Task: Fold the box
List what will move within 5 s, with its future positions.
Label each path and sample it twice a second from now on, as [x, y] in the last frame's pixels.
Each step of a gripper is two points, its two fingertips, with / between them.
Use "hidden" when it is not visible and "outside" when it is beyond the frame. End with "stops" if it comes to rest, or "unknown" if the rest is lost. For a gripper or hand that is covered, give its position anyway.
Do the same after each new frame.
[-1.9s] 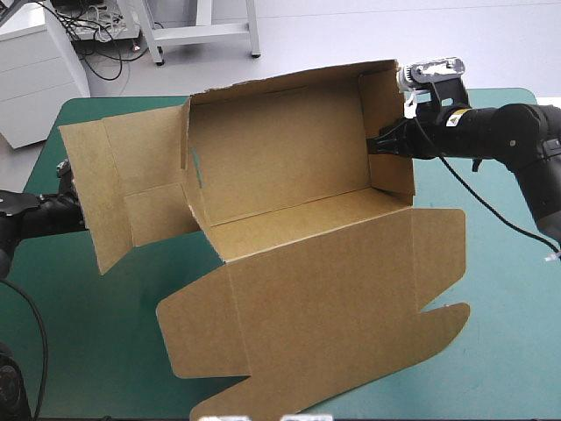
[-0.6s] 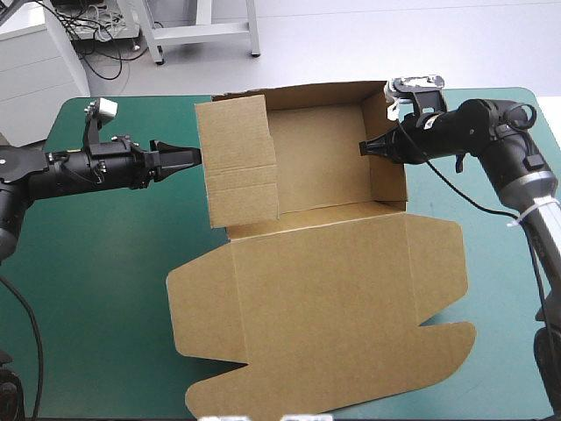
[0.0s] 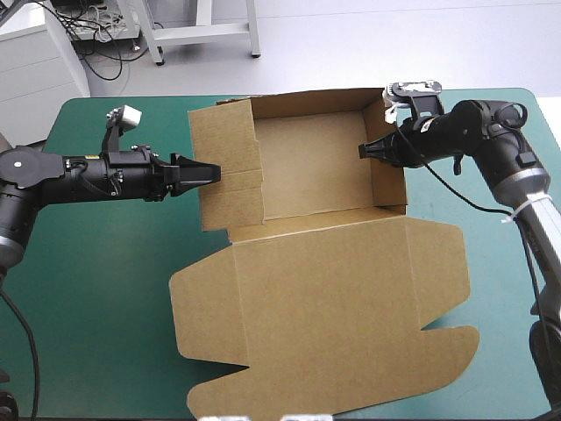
brown cardboard box: [317, 260] [311, 263] [322, 255] [309, 253] [307, 253] [293, 256] [295, 267] [296, 277] [298, 286] stops
left gripper: [220, 169]/[220, 177] [220, 183]/[220, 190] [242, 179]/[246, 185] [230, 168]/[220, 186] [221, 177]/[209, 182] [216, 175]/[209, 176] [225, 181]/[219, 182] [235, 188]/[229, 188] [243, 190]/[235, 191] [244, 177]/[226, 175] [224, 161]/[202, 159]
right gripper: [374, 151]/[380, 151] [362, 159]/[367, 159] [369, 153]/[374, 152] [364, 153]/[369, 152] [365, 156]/[370, 155] [368, 168]/[373, 168] [368, 181]/[374, 180] [369, 193]/[375, 193] [368, 203]/[378, 202] [361, 198]/[396, 198] [364, 185]/[409, 186]

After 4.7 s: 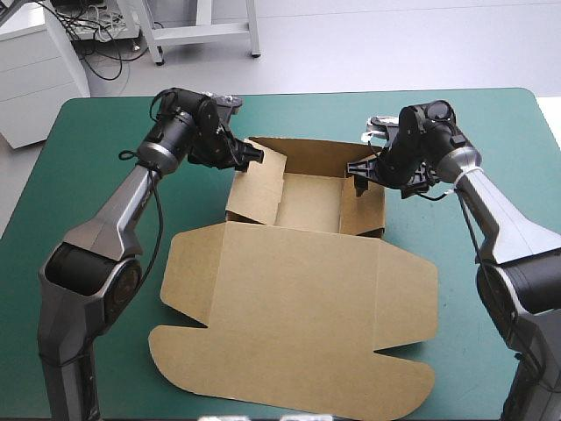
brown cardboard box: [297, 282] [297, 282] [297, 282] [298, 283] [298, 283] [318, 260] [374, 197] [458, 188] [491, 215] [493, 230] [494, 225]
left gripper: [245, 171]/[223, 168] [209, 152]/[186, 152] [175, 148]/[153, 150] [151, 218]/[135, 221] [126, 288]/[118, 291] [110, 333]/[105, 336] [107, 331]/[103, 335] [104, 329]/[100, 333] [102, 327]/[97, 331] [100, 324]/[96, 327] [98, 322]/[94, 325]
right gripper: [359, 196]/[403, 196] [368, 176]/[414, 178] [375, 162]/[420, 165] [375, 177]/[405, 179] [374, 193]/[390, 192] [398, 181]/[404, 180] [466, 122]/[472, 123] [539, 120]/[541, 121] [559, 153]/[559, 155] [559, 174]/[559, 176] [555, 177]/[559, 186]

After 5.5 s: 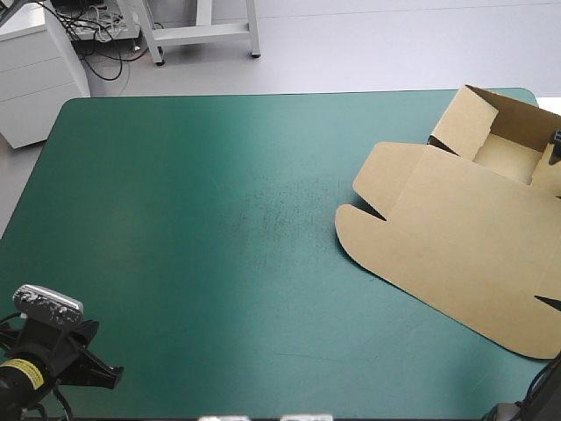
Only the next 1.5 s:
right gripper: [550, 163]/[559, 175] [514, 156]/[544, 166] [457, 219]/[475, 220] [474, 272]/[480, 270]

